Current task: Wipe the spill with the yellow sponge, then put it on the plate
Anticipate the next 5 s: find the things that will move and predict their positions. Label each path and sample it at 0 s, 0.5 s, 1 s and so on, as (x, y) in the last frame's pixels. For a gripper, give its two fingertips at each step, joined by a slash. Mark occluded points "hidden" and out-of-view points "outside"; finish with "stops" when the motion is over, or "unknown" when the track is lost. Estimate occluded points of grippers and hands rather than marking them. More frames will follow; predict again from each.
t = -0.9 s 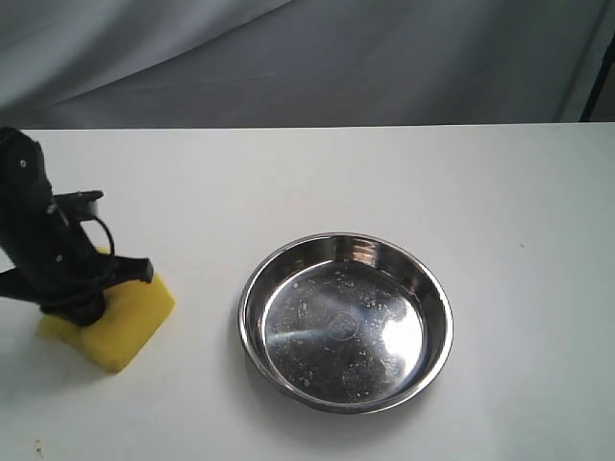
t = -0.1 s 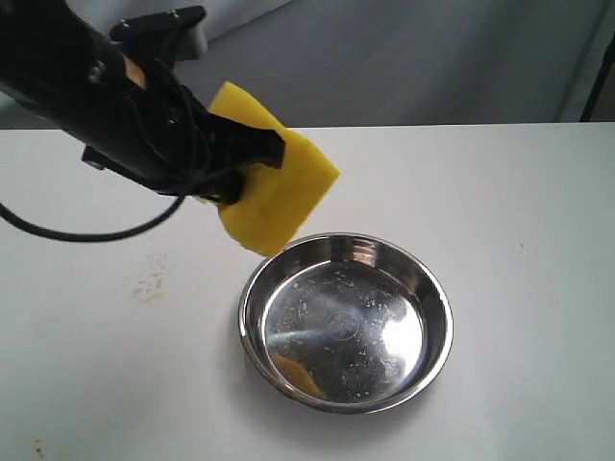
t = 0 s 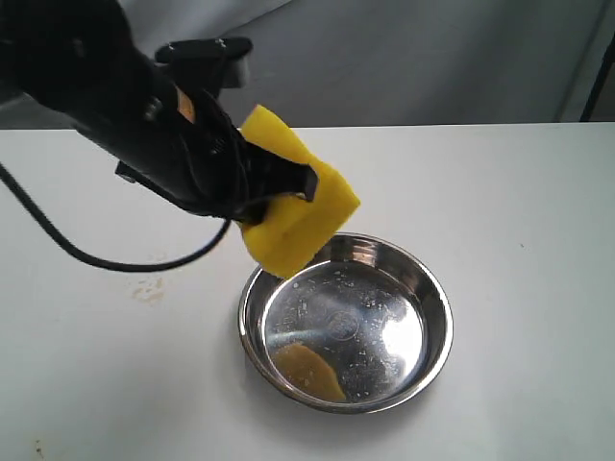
yellow sponge: (287, 193) (346, 280) (327, 315) (323, 322) stops
robot's left gripper: (261, 220)/(263, 221) (321, 292)/(324, 292) (295, 303)/(337, 320) (301, 284)/(327, 293) (211, 228)/(211, 229) (25, 341)/(25, 341) outside outside outside stops

